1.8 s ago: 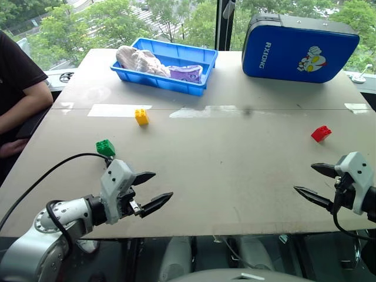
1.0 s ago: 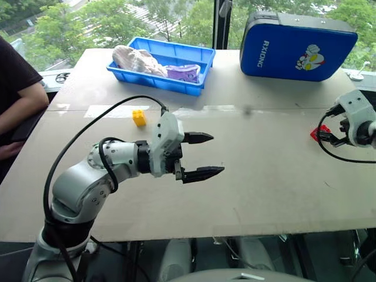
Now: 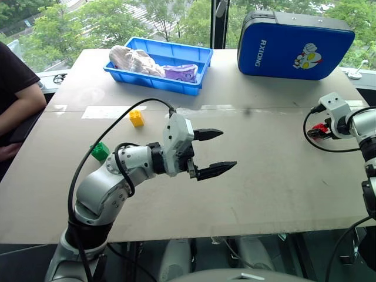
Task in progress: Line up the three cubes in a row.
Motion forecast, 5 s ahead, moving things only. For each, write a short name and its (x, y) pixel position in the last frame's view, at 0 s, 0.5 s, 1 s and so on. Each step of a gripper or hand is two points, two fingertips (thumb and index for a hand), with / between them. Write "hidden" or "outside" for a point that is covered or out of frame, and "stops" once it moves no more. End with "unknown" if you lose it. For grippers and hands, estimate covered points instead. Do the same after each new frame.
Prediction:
red cube: (318, 131) (291, 132) (264, 139) (238, 147) (227, 150) stops
green cube: (100, 152) (96, 154) (98, 153) (100, 152) (100, 152) (100, 152) (102, 151) (102, 151) (102, 150) (143, 149) (183, 148)
left gripper: (224, 133)/(237, 162) (209, 140)/(222, 167) (193, 150)/(207, 178) (177, 161)/(192, 188) (170, 165)/(185, 192) (164, 165)/(180, 190) (127, 152)/(151, 163) (90, 146)/(116, 142) (88, 150)/(108, 145) (138, 151)/(150, 154) (181, 146)/(188, 156)
right gripper: (320, 123)/(307, 133) (295, 123)/(287, 133) (267, 132)/(262, 143) (239, 141)/(237, 153) (226, 141)/(227, 161) (225, 138)/(227, 163) (215, 127)/(213, 157) (216, 124)/(211, 159) (225, 129)/(220, 165) (237, 136)/(230, 171) (260, 147)/(249, 178)
human hand: (21, 143)/(18, 151) (16, 147)/(13, 155) (18, 146)/(15, 153) (21, 144)/(18, 152) (21, 144)/(18, 151) (20, 144)/(17, 152) (22, 143)/(20, 150) (23, 142)/(20, 150) (22, 143)/(19, 150) (27, 140)/(24, 147) (28, 139)/(25, 146)

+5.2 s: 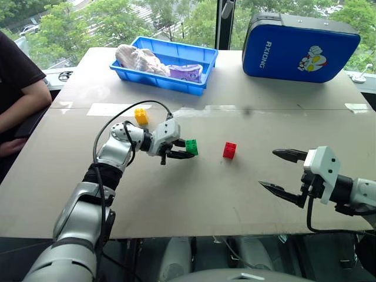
yellow cube: (141, 116) (141, 116) (141, 116) (141, 116) (142, 116) (143, 116) (141, 116) (154, 119) (163, 134) (166, 146) (165, 145)
left gripper: (190, 144)/(195, 155) (191, 145)/(195, 157) (197, 141)/(197, 161) (158, 122)/(172, 136) (146, 117)/(164, 124) (135, 114)/(156, 114) (134, 113)/(152, 111) (148, 114)/(162, 115) (162, 127)/(170, 136) (169, 138)/(172, 150) (170, 135)/(172, 148)
right gripper: (272, 152)/(258, 182) (278, 155)/(263, 185) (277, 152)/(263, 184) (263, 149)/(249, 180) (258, 145)/(245, 176) (257, 141)/(242, 172) (256, 141)/(243, 172) (257, 141)/(243, 172) (259, 147)/(247, 178) stops

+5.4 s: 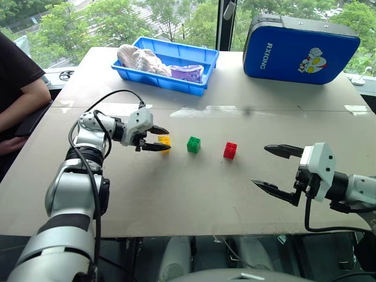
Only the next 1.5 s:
left gripper: (170, 133)/(172, 147) (156, 122)/(164, 140) (145, 134)/(160, 148) (137, 158)/(155, 171)
right gripper: (264, 147)/(250, 179) (263, 143)/(249, 175) (275, 152)/(260, 182) (289, 167)/(274, 195)

